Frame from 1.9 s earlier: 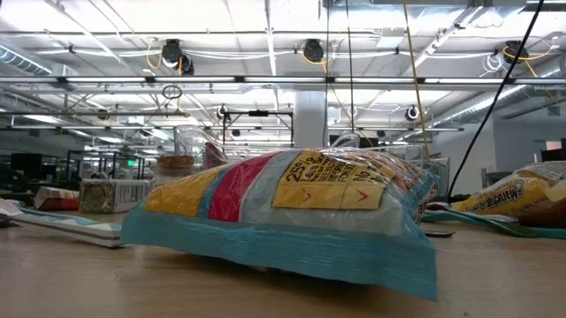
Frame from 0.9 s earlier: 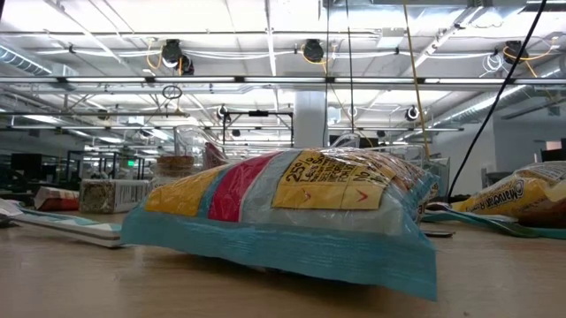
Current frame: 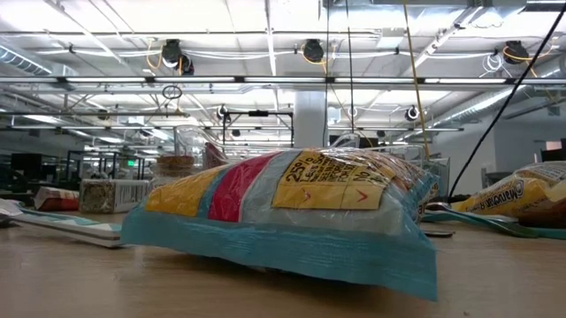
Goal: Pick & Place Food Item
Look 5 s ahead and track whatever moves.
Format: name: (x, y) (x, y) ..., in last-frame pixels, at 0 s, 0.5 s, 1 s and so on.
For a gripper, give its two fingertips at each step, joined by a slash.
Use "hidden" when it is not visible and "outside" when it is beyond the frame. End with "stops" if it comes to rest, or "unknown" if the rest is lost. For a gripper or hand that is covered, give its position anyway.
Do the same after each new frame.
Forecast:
green spice jar: hidden hidden hidden hidden hidden hidden hidden (351, 35) (385, 86) (407, 124) (411, 141)
robot's right gripper: outside outside outside outside outside outside outside (366, 28)/(374, 38) (373, 74)/(385, 80) (404, 108)/(417, 113) (412, 135)/(426, 138)

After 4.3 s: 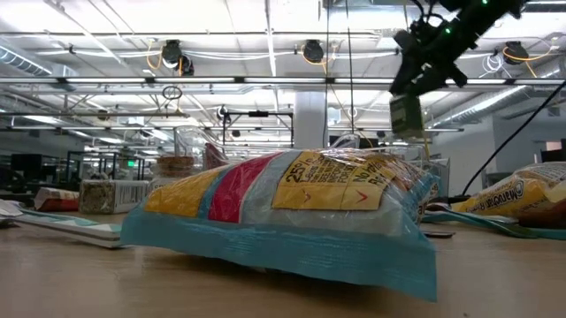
green spice jar: (406, 117) (409, 134) (413, 151) (416, 165) hidden hidden hidden hidden hidden hidden hidden
robot's right gripper: (395, 94)/(407, 100) (410, 127)/(424, 130) (411, 145)/(425, 148) (401, 153)/(414, 156) (402, 162)/(415, 164) (409, 163)/(422, 165) (410, 163)/(424, 166) (406, 157)/(425, 161) (403, 119)/(420, 123) (372, 41)/(381, 56) outside

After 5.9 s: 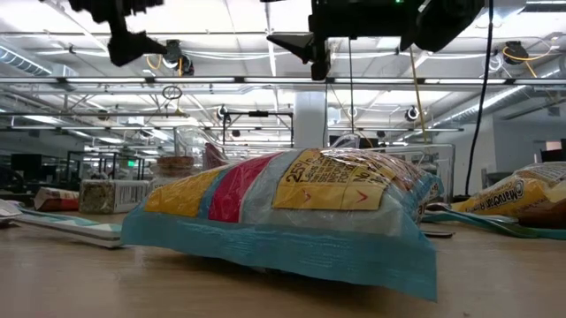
robot's left gripper: (170, 53)/(165, 6) (214, 63)/(218, 19) (206, 87)/(213, 40) (120, 130)/(141, 108) (105, 151)/(128, 138) (105, 176)/(126, 164) (104, 195)/(125, 185) (101, 204)/(122, 195) (104, 203)/(117, 197) (107, 202)/(113, 199) (105, 203)/(105, 203)
robot's right gripper: (263, 3)/(268, 38) outside/(265, 35) outside/(287, 16) outside/(304, 17) outside/(304, 19) outside/(304, 18) outside/(304, 18) outside/(305, 21) outside/(306, 24) stops

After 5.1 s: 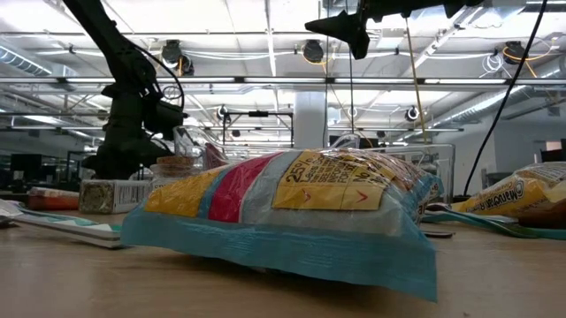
brown snack packet: (56, 198) (91, 167) (126, 136) (162, 105) (218, 69) (247, 56) (256, 46) (259, 39) stops
robot's left gripper: (105, 203)/(105, 203) (109, 193)/(109, 193) (135, 146)/(135, 146) (170, 78)/(170, 78) (220, 39)/(220, 39) (247, 27)/(247, 27) (249, 18)/(249, 18) (252, 11)/(252, 11) stops
robot's right gripper: outside/(306, 25) outside/(306, 26) outside/(302, 11) outside/(304, 1) outside outside/(267, 7) outside/(269, 19) (264, 4)/(271, 26) (266, 9)/(269, 20) (267, 14)/(268, 15) (267, 14)/(267, 15)

